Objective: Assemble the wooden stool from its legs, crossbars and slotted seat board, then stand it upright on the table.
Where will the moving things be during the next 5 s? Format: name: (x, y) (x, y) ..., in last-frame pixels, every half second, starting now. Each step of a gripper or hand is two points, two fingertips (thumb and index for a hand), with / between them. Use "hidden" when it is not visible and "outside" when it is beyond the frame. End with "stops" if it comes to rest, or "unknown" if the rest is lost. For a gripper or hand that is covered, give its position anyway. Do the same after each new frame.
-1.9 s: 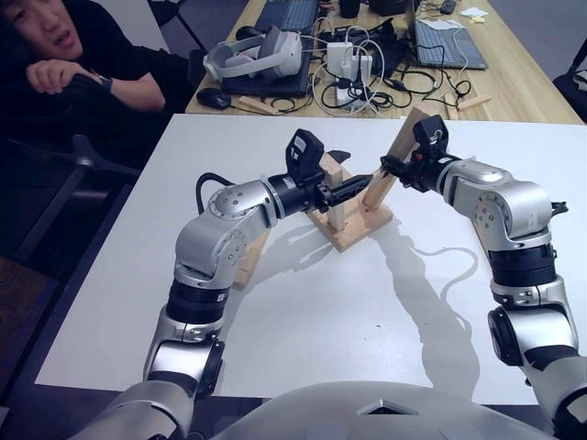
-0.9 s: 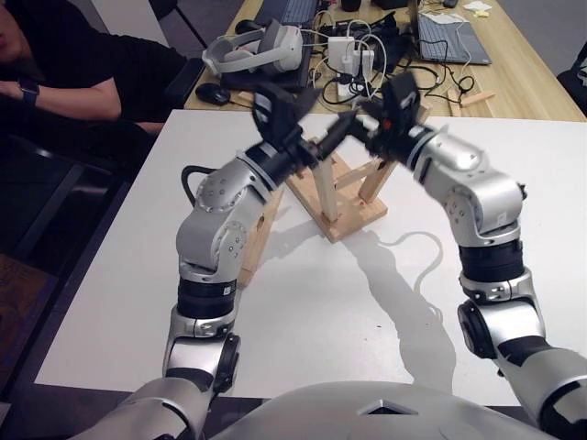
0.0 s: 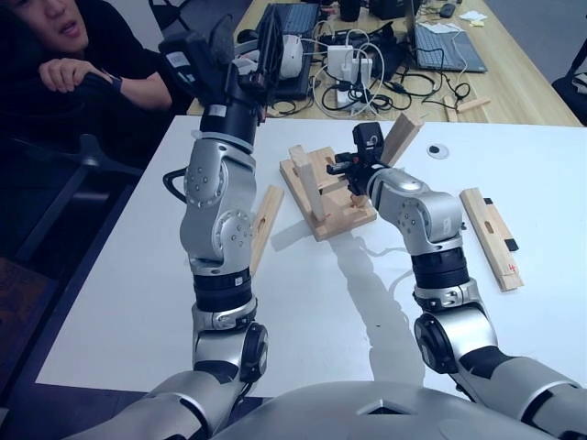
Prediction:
slotted wooden seat board: (327, 192) (327, 188) (328, 188) (332, 191) (350, 209) (376, 221) (387, 226) stops
wooden stool leg: (307, 182) (307, 180) (308, 179) (331, 178) (417, 175) (425, 148) (425, 136) stops
wooden stool leg: (385, 157) (387, 154) (387, 154) (389, 147) (385, 128) (358, 138) (346, 143) stops
wooden crossbar with black ends: (344, 181) (346, 177) (347, 176) (360, 168) (398, 158) (388, 153) (384, 149) stops
wooden crossbar with black ends: (502, 223) (502, 223) (502, 223) (502, 223) (502, 223) (502, 223) (502, 223) (502, 223) (501, 223) (497, 223) (498, 206)
left gripper: (274, 5)/(229, 15) (271, 0)/(225, 5) outside outside outside outside (240, 0)/(206, 0) (238, 0)/(202, 0) (245, 0)/(209, 0) (256, 0)/(219, 0) (266, 0)/(230, 0)
right gripper: (337, 168)/(347, 160) (296, 99)/(317, 97) (186, 115)/(211, 104) (251, 163)/(274, 157) (360, 136)/(386, 132) (356, 125)/(376, 120) (418, 37)/(445, 35) (507, 189)/(541, 182) (522, 275)/(553, 267) (499, 250)/(518, 244) (500, 232)/(513, 226)
hand on the left: outside outside outside outside outside (105, 3)/(124, 0) (86, 4)/(105, 0) (57, 10)/(73, 0) (66, 10)/(81, 0) (101, 5)/(116, 0) (89, 8)/(103, 0)
hand on the right: (41, 71)/(51, 89) (95, 55)/(107, 57) (250, 31)/(269, 22) (252, 30)/(271, 22) outside outside outside outside outside outside outside

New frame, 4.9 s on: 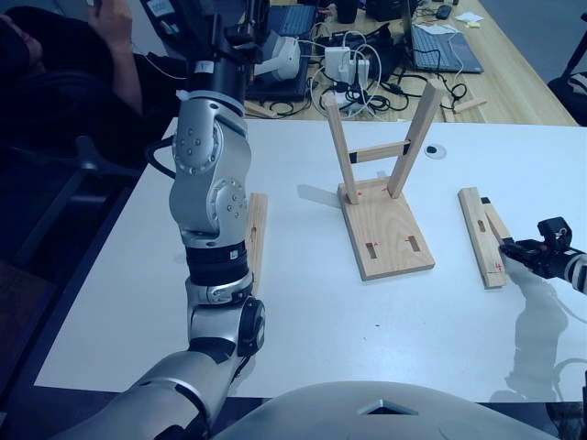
wooden crossbar with black ends: (497, 224) (502, 134) (507, 44) (381, 35) (347, 48) (341, 46) (288, 81) (258, 198) (252, 195) (250, 210) (266, 202)
wooden stool leg marked 3: (254, 242) (254, 242) (254, 242) (254, 242) (254, 242) (254, 242) (254, 242) (254, 242) (254, 242) (255, 245) (271, 231)
left gripper: (261, 0)/(225, 0) (284, 0)/(250, 0) (307, 0)/(275, 0) (362, 0)/(328, 0) (355, 0)/(328, 0) (339, 0)/(317, 0) (283, 29)/(272, 27) (263, 169)/(253, 165) (259, 165)/(249, 163) (255, 178)/(245, 174) (270, 170)/(261, 165)
right gripper: (500, 247)/(512, 243) (503, 169)/(517, 160) (506, 91)/(522, 78) (399, 89)/(415, 68) (374, 106)/(394, 82) (371, 123)/(391, 92) (399, 173)/(423, 144) (422, 149)/(450, 142) (436, 150)/(460, 155) (435, 145)/(458, 152) (430, 144)/(453, 150)
hand on the left: (92, 7)/(105, 0) (77, 8)/(91, 0) (63, 9)/(76, 0) (101, 5)/(119, 0) (101, 5)/(120, 0) (65, 8)/(82, 0) (53, 7)/(72, 0) (108, 5)/(127, 0) (110, 5)/(128, 0) (64, 11)/(81, 0) (73, 10)/(94, 1)

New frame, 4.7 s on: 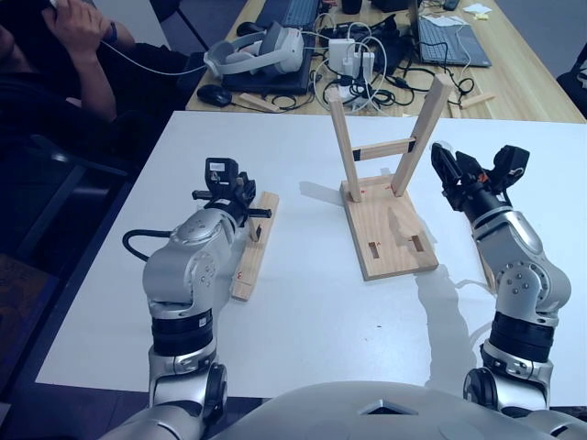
wooden crossbar with black ends: (249, 215) (278, 193) (300, 178) (300, 172) (288, 164) (287, 161) (286, 160) (286, 160) (305, 166) (318, 170) (319, 170)
wooden stool leg marked 3: (255, 246) (283, 222) (303, 203) (302, 196) (290, 193) (289, 192) (289, 192) (289, 192) (292, 191) stops
left gripper: (253, 183)/(243, 178) (282, 162)/(273, 157) (306, 147)/(298, 144) (307, 146)/(300, 140) (296, 138)/(287, 129) (305, 116)/(293, 111) (310, 106)/(296, 102) (283, 114)/(270, 113) (311, 141)/(299, 139) (316, 158)/(306, 154) (295, 163)/(286, 166)
right gripper: (435, 143)/(457, 151) (427, 144)/(450, 150) (424, 143)/(446, 146) (425, 140)/(448, 143) (422, 141)/(445, 143) (414, 142)/(437, 143) (415, 140)/(439, 143) (422, 135)/(445, 140) stops
hand on the left: (46, 14)/(62, 0) (92, 8)/(115, 1) (119, 5)/(147, 2) outside (66, 4)/(81, 0) (29, 6)/(43, 0) (14, 6)/(26, 0) outside outside outside outside
hand on the right: outside outside outside (229, 26)/(249, 13) (227, 39)/(249, 26) (222, 43)/(240, 33) (190, 58)/(206, 49) (165, 89)/(181, 87) (165, 102)/(180, 106) (171, 98)/(186, 100) (172, 97)/(187, 99)

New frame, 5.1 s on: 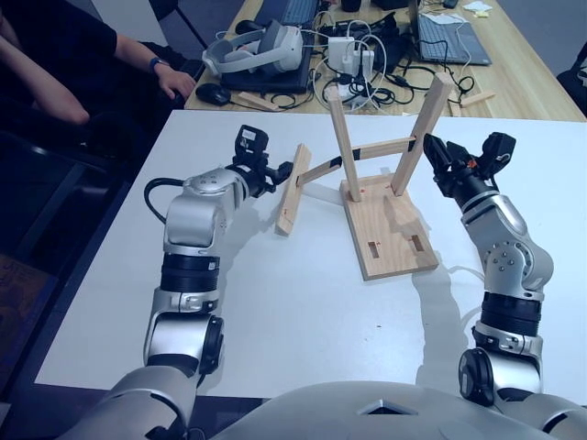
wooden crossbar with black ends: (319, 170) (319, 170) (319, 170) (319, 171) (320, 175) (320, 190) (303, 157) (285, 115) hidden hidden (370, 2)
wooden stool leg marked 3: (293, 189) (293, 189) (293, 189) (293, 189) (293, 188) (288, 187) (271, 161) (241, 82) (259, 25) (318, 39) (338, 53)
left gripper: (291, 164)/(282, 169) (292, 176)/(281, 179) (293, 188)/(280, 190) (296, 198)/(280, 198) (299, 201)/(282, 199) (291, 197)/(277, 198) (274, 175)/(260, 175) (250, 87)/(234, 92) (273, 19)/(254, 29) (335, 47)/(312, 56) (355, 66)/(332, 73)
right gripper: (427, 134)/(448, 141) (425, 131)/(446, 139) (423, 129)/(445, 136) (421, 126)/(444, 134) (420, 126)/(443, 135) (421, 126)/(444, 135) (438, 113)/(459, 123) (427, 57)/(448, 64) (362, 52)/(380, 48) (331, 134)/(347, 124) (317, 139)/(344, 129)
hand on the right: (172, 97)/(187, 99) (159, 99)/(173, 102) (146, 102)/(158, 106) (123, 107)/(135, 115) (72, 116)/(81, 136) (56, 94)/(58, 106) (49, 98)/(53, 109) (49, 93)/(53, 107) (52, 94)/(54, 109) (56, 93)/(55, 109) (75, 92)/(76, 107)

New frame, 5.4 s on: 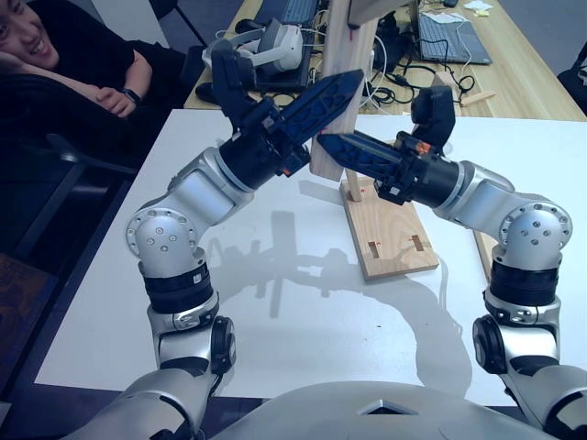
slotted wooden seat board: (388, 226) (388, 226) (388, 226) (388, 226) (388, 226) (388, 226) (388, 226) (388, 226) (388, 226) (382, 226) (357, 223)
wooden stool leg: (345, 144) (345, 144) (345, 144) (345, 144) (345, 144) (345, 144) (345, 144) (345, 144) (345, 144) (344, 142) (339, 131)
wooden crossbar with black ends: (371, 3) (350, 2) (369, 16) (339, 126) (312, 171) (294, 183) (287, 185) (282, 173) (310, 135) (328, 114) (323, 135)
wooden stool leg marked 3: (347, 60) (347, 57) (357, 64) (329, 96) (306, 112) (292, 117) (289, 117) (287, 112) (285, 96) (287, 93) (281, 112)
left gripper: (362, 71)/(338, 79) (365, 79)/(335, 80) (271, 95)/(260, 78) (251, 37)/(237, 30) (272, 35)/(252, 29) (291, 46)/(269, 39) (314, 58)/(295, 49) (308, 44)/(291, 48) (297, 34)/(280, 40) (295, 35)/(277, 42) (291, 66)/(273, 70)
right gripper: (317, 137)/(343, 131) (319, 135)/(345, 129) (337, 153)/(363, 142) (334, 206)/(357, 186) (326, 226)/(347, 205) (319, 228)/(341, 206) (317, 226)/(339, 205) (331, 227)/(349, 204) (406, 233)/(412, 217) (446, 245)/(451, 230) (400, 220)/(406, 207)
hand on the right: (97, 93)/(101, 104) (107, 91)/(112, 102) (108, 92)/(114, 99) outside (28, 24)/(17, 20) (60, 37)/(62, 17) (115, 44)/(131, 32) (53, 37)/(55, 5) (54, 44)/(56, 21) (59, 77)/(67, 86) (34, 81)/(40, 96)

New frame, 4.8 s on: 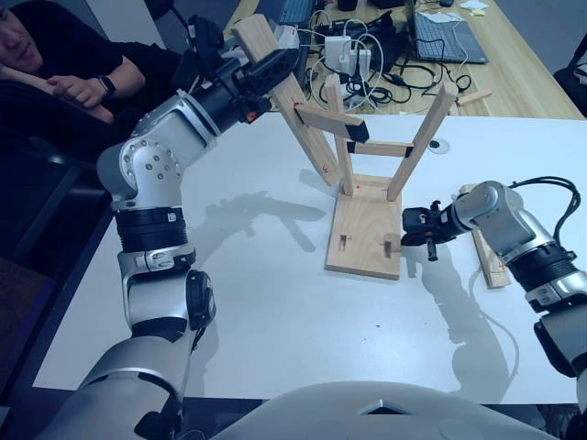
slotted wooden seat board: (366, 225) (344, 219) stops
wooden stool leg: (421, 141) (413, 146) (413, 146) (413, 146) (413, 146) (413, 146) (413, 146) (413, 146) (412, 145) (409, 142) (406, 139)
wooden stool leg: (340, 135) (338, 125) (338, 125) (338, 125) (338, 125) (338, 125) (338, 125) (338, 125) (336, 125) (332, 124) (329, 124)
wooden crossbar with black ends: (380, 148) (372, 144) (372, 144) (372, 144) (372, 144) (372, 144) (372, 144) (372, 144) (372, 144) (369, 143) (366, 141)
wooden crossbar with black ends: (331, 122) (312, 154) (316, 180) (318, 173) (322, 171) (327, 175) (323, 169) (317, 163) (321, 166) (334, 170) (342, 171)
wooden stool leg marked 3: (288, 101) (271, 129) (277, 168) (278, 166) (281, 164) (286, 163) (282, 164) (278, 167) (280, 166) (291, 164) (299, 163)
left gripper: (299, 50)/(281, 57) (280, 90)/(262, 90) (283, 129)/(267, 130) (284, 123)/(268, 126) (287, 120)/(271, 125) (292, 120)/(275, 125) (282, 121)/(265, 126) (271, 123)/(255, 129) (276, 120)/(260, 127) (293, 115)/(277, 122) (305, 113)/(288, 120)
right gripper: (401, 242)/(405, 228) (398, 186)/(406, 174) (454, 167)/(463, 162) (449, 161)/(460, 157) (442, 155)/(453, 151) (438, 151)/(449, 148) (436, 147)/(447, 147) (434, 145)/(446, 145) (432, 143)/(445, 143) (432, 139)/(446, 138) (433, 136)/(447, 135)
hand on the right: (49, 81)/(55, 93) (11, 82)/(16, 102) (16, 86)/(24, 106) (46, 83)/(61, 101) (61, 79)/(73, 96) (62, 80)/(73, 96) (30, 86)/(41, 105) (13, 88)/(24, 109) (16, 88)/(27, 109) (24, 88)/(33, 109) (29, 88)/(37, 109)

